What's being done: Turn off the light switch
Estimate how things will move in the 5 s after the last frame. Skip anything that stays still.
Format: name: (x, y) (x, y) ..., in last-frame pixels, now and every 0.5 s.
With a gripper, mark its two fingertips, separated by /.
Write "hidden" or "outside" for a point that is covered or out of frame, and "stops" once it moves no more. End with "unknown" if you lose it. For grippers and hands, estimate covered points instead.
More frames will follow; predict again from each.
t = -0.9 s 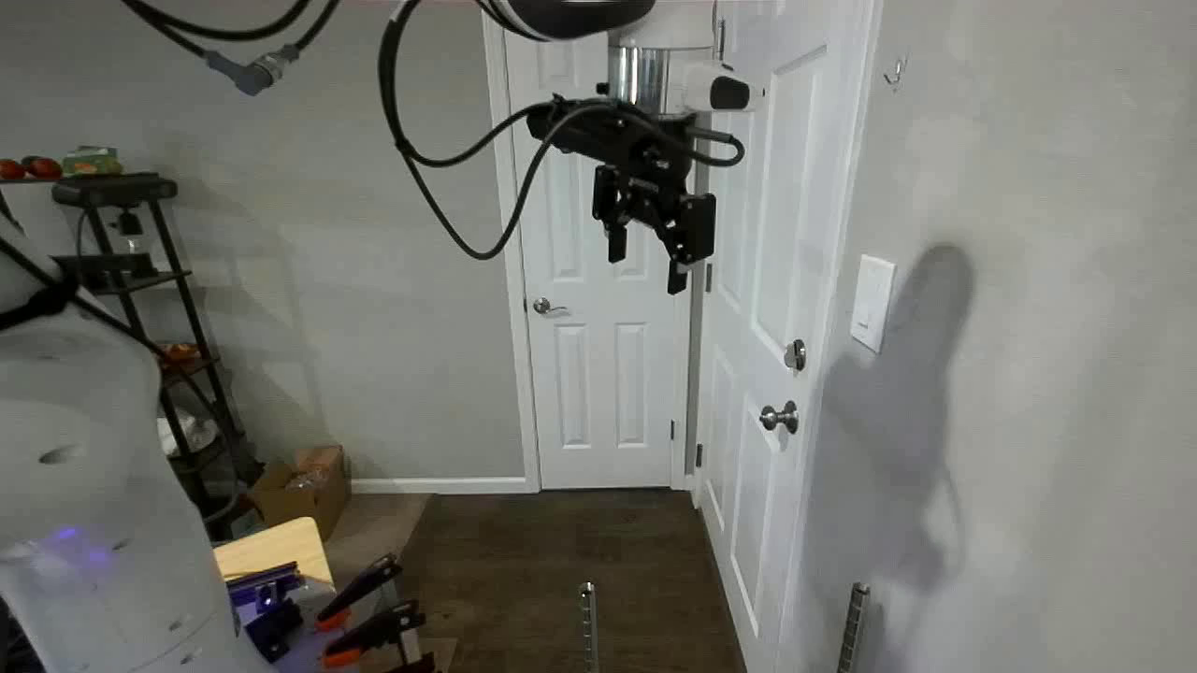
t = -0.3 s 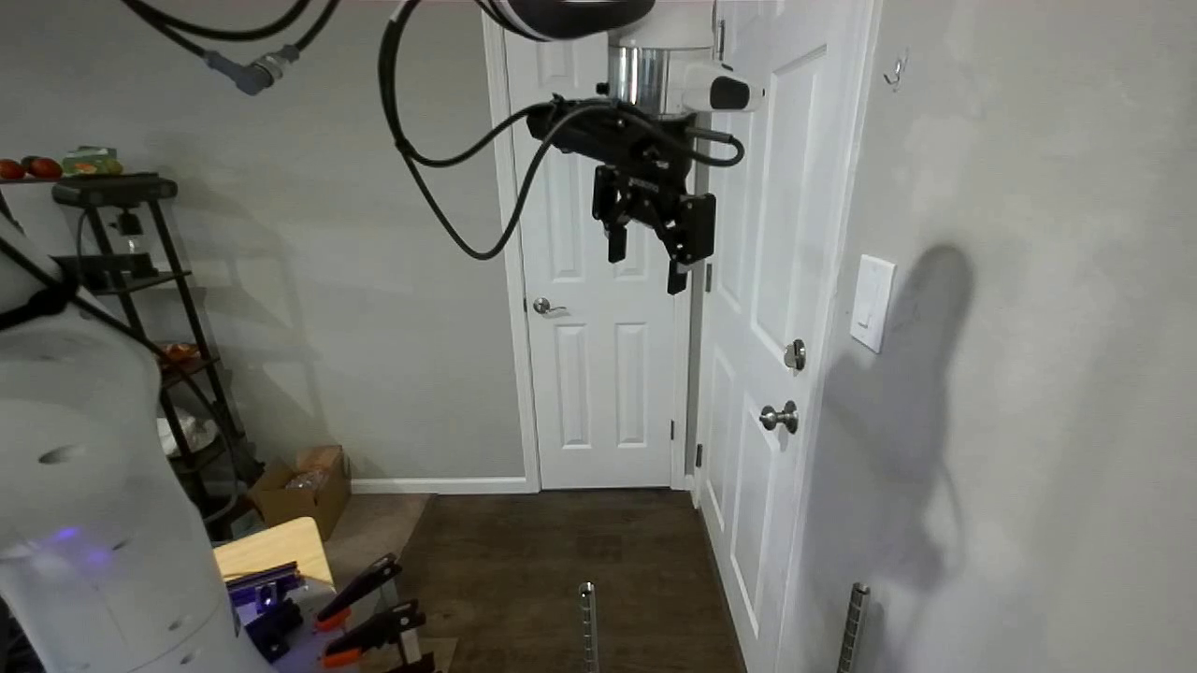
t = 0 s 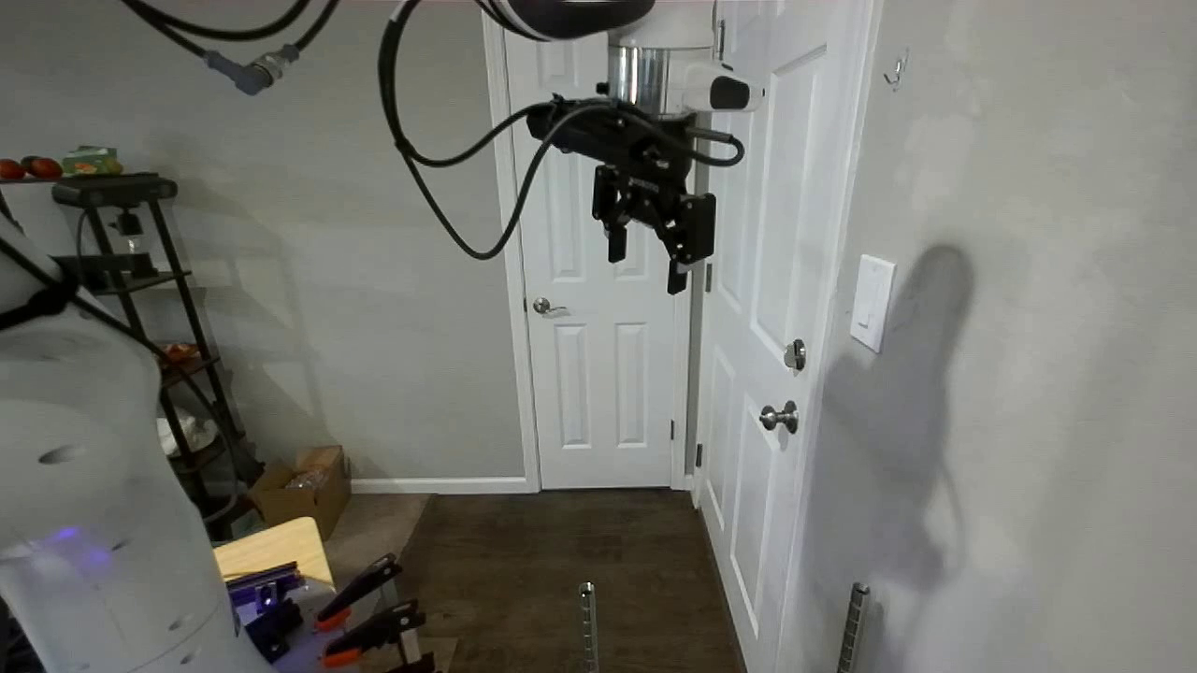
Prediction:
gripper: (674, 292)/(620, 264) (674, 292)/(620, 264) (678, 309)/(638, 291) (709, 323)/(697, 320) (757, 325)/(753, 324) (797, 322)/(793, 321) (821, 319)/(817, 318) (848, 319)/(845, 318) (858, 304)/(855, 304) stops

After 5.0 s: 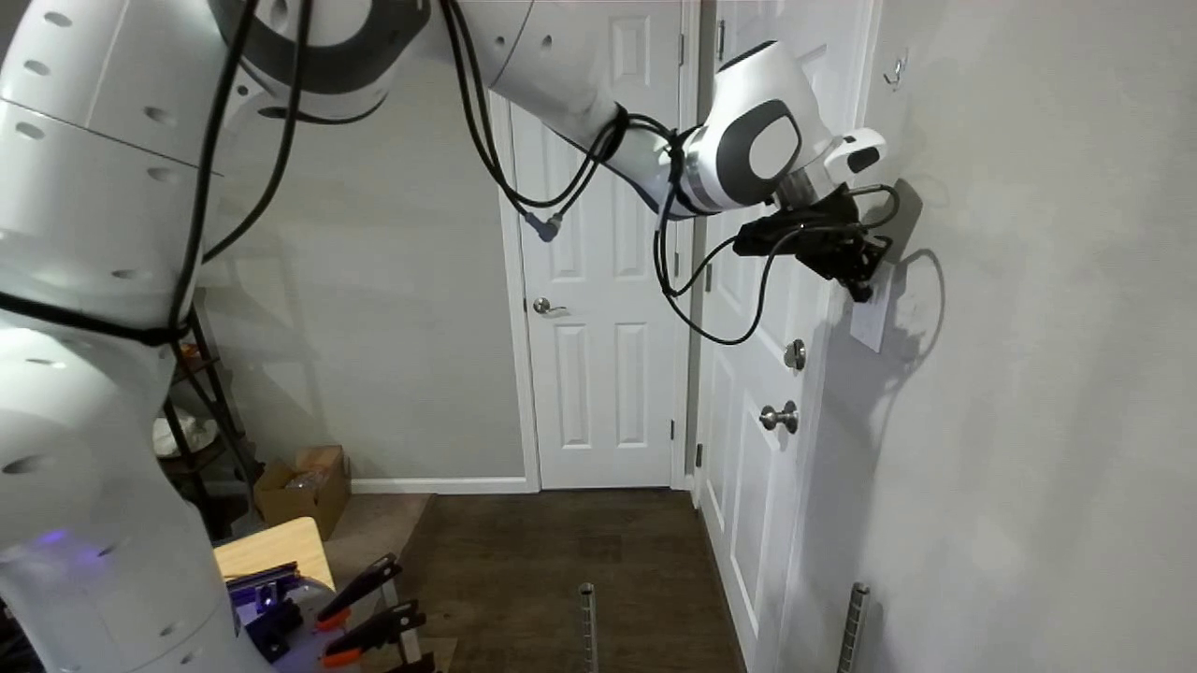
gripper: (866, 299)/(863, 298) (842, 302)/(839, 301) (824, 315)/(821, 315) (841, 326)/(838, 325) (862, 324)/(858, 323) (865, 321)/(862, 320) (833, 314)/(830, 313) (819, 323)/(816, 322) (846, 329)/(843, 329) (862, 321)/(859, 321) (862, 322)/(859, 322)

